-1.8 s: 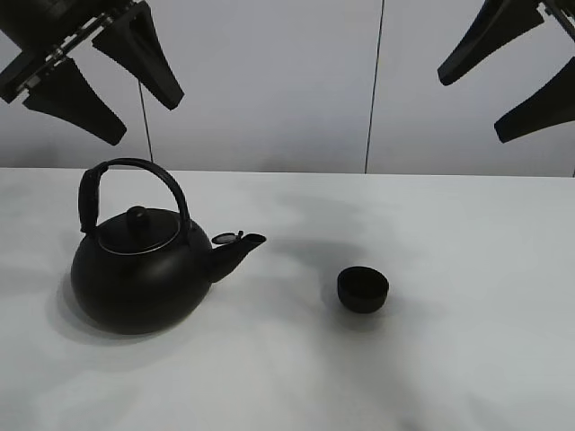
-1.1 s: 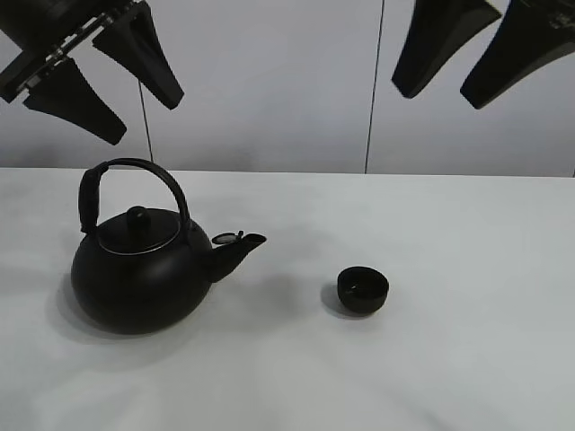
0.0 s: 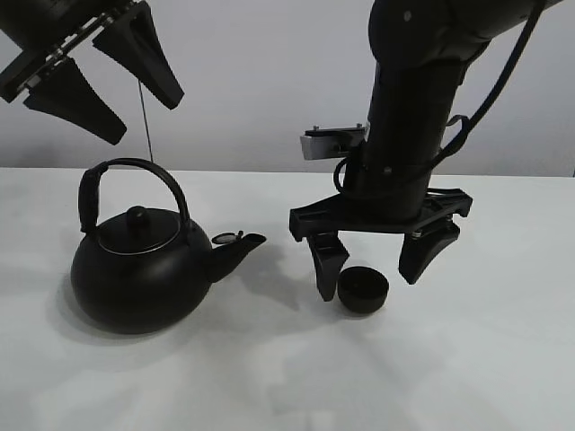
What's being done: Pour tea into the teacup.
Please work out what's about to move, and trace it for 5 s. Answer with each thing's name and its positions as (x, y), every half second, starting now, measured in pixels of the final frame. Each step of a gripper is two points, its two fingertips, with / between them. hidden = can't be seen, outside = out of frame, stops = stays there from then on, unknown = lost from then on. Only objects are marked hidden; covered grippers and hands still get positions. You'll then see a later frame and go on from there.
small black teacup: (363, 289) (363, 289) (363, 289) (359, 287) (351, 255) (304, 268) (287, 274) (282, 287) (278, 290) stops
right gripper: (327, 299)/(407, 281) (318, 276)/(395, 263) (317, 303)/(395, 294) (327, 298)/(386, 292) (323, 264)/(377, 260) (278, 279)/(330, 271) (263, 289)/(309, 274) (260, 304)/(304, 285) (254, 304)/(303, 284) (257, 278)/(311, 259) (321, 178)/(378, 172)

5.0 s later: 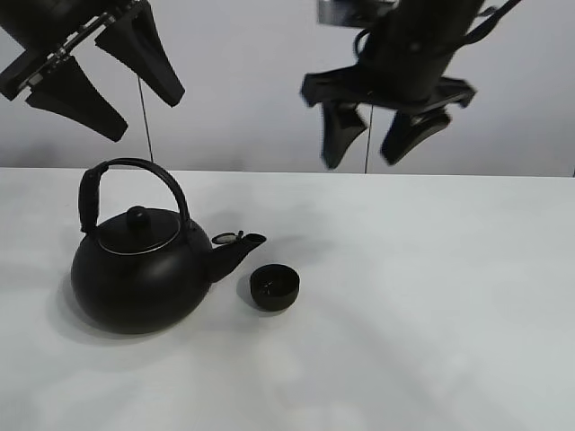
left gripper: (122, 134)/(179, 99) (122, 134)/(179, 99) (122, 134)/(179, 99) (122, 134)/(179, 99) (122, 134)/(179, 99) (123, 132)/(179, 98) (125, 121)/(181, 89) (119, 103)/(174, 80) outside outside (101, 148)/(95, 142)

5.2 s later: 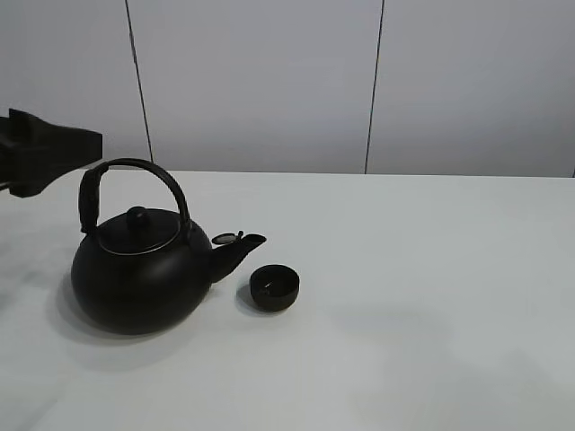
black teapot: (147, 260) (147, 260) (147, 260) (130, 224) (114, 188) (130, 199) (167, 239) (164, 224) (146, 237) stops
left gripper: (101, 148)/(95, 142) (115, 186)/(104, 177) (123, 200)/(104, 189) (98, 158)/(81, 148) (73, 116)/(59, 107) (86, 126)/(72, 117) (126, 171)/(111, 162) (130, 158)/(118, 149) (119, 169)/(106, 160) (123, 168)/(110, 159) (124, 168)/(111, 159)

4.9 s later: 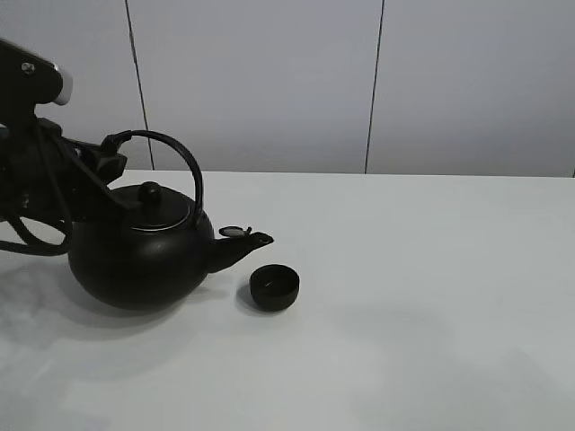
black teapot: (149, 238) (147, 239) (144, 249) (146, 246) (129, 233) (90, 267) (99, 268) (108, 268) (113, 268) stops
left gripper: (124, 168)/(111, 159) (124, 169)/(111, 160) (124, 177)/(111, 168) (122, 175)/(110, 166) (87, 173)/(73, 166) (50, 201)/(36, 192) (57, 203)/(44, 194) (65, 204)/(52, 195) (58, 206)/(46, 196) (40, 207)/(29, 197) (22, 209)/(13, 197)

